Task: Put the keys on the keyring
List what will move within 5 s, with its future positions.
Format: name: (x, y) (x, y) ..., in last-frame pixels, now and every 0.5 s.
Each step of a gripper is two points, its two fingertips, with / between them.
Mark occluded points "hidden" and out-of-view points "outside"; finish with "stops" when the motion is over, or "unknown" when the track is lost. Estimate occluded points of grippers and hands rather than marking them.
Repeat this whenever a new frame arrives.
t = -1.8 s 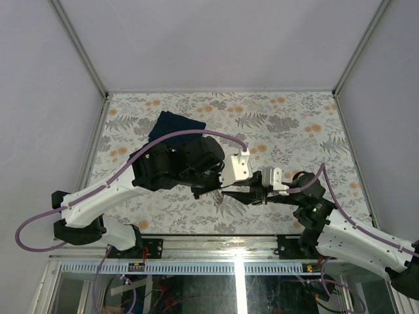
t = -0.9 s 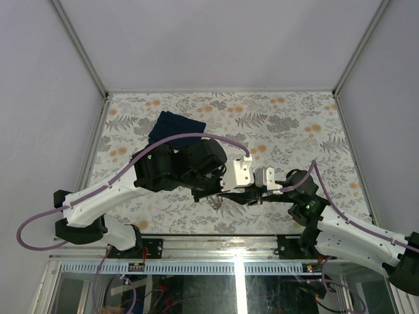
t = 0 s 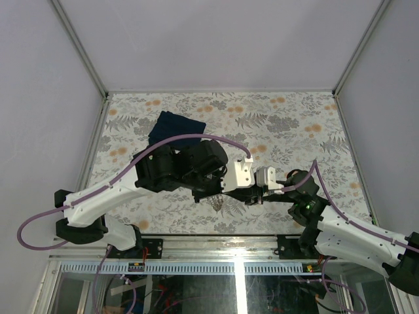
large metal keyring with coloured tags: (217, 198) (222, 200) (224, 200) (224, 199) (225, 199) (226, 199) (227, 198) (229, 196) (234, 195) (240, 197) (236, 200)
robot's left gripper: (215, 190)/(215, 191) (208, 186)/(209, 194) (213, 185)/(215, 194) (220, 190)/(220, 196) (223, 192)/(223, 193) (222, 191)/(222, 193) (222, 191)/(222, 192) (226, 188)/(226, 188) (229, 185)/(229, 188) (223, 186)/(224, 193) (233, 190)/(233, 198)
robot's right gripper: (218, 190)/(218, 190) (220, 190)/(220, 190) (222, 189)/(222, 189) (223, 189)/(223, 189) (224, 190)/(224, 190) (226, 190)/(226, 190) (227, 189)/(227, 189) (230, 183)/(230, 183) (232, 180)/(232, 180) (238, 184)/(238, 184) (237, 188)/(237, 188)

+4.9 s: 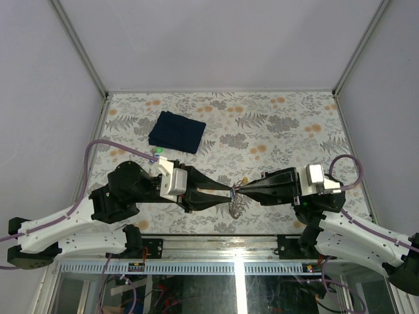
large metal keyring with coloured tags: (237, 200) (233, 200) (237, 199) (239, 198) (237, 197) (228, 193) (216, 194) (216, 197) stops
robot's left gripper: (233, 190)/(233, 198) (232, 189)/(232, 197) (235, 190)/(235, 195) (237, 193)/(237, 193) (233, 188)/(233, 188) (225, 183)/(225, 183) (210, 187)/(211, 188) (210, 189)/(210, 189) (212, 192)/(212, 192) stops
robot's right gripper: (237, 188)/(237, 188) (236, 190)/(236, 190) (236, 190)/(236, 190) (236, 190)/(236, 190) (239, 193)/(238, 186) (240, 187)/(242, 178) (235, 193)/(236, 185) (224, 196)/(225, 186) (219, 194)/(219, 185) (216, 194)/(216, 188) (216, 193)/(216, 187)

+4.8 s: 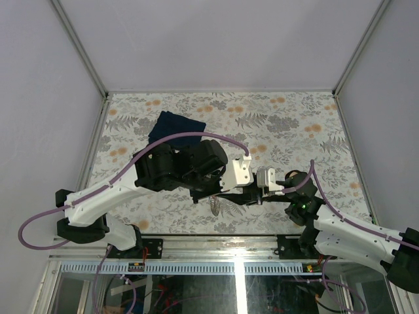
large metal keyring with coloured tags: (215, 200) (215, 200) (217, 200) (218, 199) (220, 198) (224, 194) (231, 189) (235, 186) (238, 190) (242, 196) (242, 198)
robot's left gripper: (212, 192)/(212, 192) (212, 192)/(212, 192) (212, 192)/(212, 192) (212, 191)/(212, 192) (210, 187)/(211, 193) (211, 180)/(213, 190) (221, 180)/(223, 190) (214, 165)/(221, 177) (187, 138)/(201, 147) (170, 142)/(187, 148) (161, 147)/(179, 152)
robot's right gripper: (216, 194)/(216, 187) (216, 192)/(216, 188) (215, 192)/(215, 188) (215, 190)/(215, 190) (220, 188)/(220, 188) (228, 183)/(228, 183) (232, 179)/(232, 179) (237, 173)/(237, 173) (247, 181)/(247, 181) (239, 188)/(239, 188) (224, 180)/(225, 178)

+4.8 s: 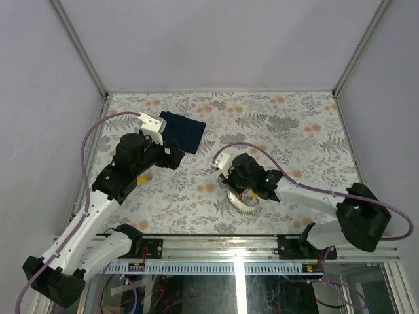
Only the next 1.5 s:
large metal keyring with coloured tags: (244, 200) (237, 193) stops
robot's left gripper: (166, 145)/(184, 151) (150, 150)/(168, 151) (145, 162)/(165, 155) (132, 163)/(152, 159)
robot's right gripper: (228, 184)/(228, 184) (222, 180)/(231, 170) (239, 178)/(257, 166) (277, 178)/(298, 170)

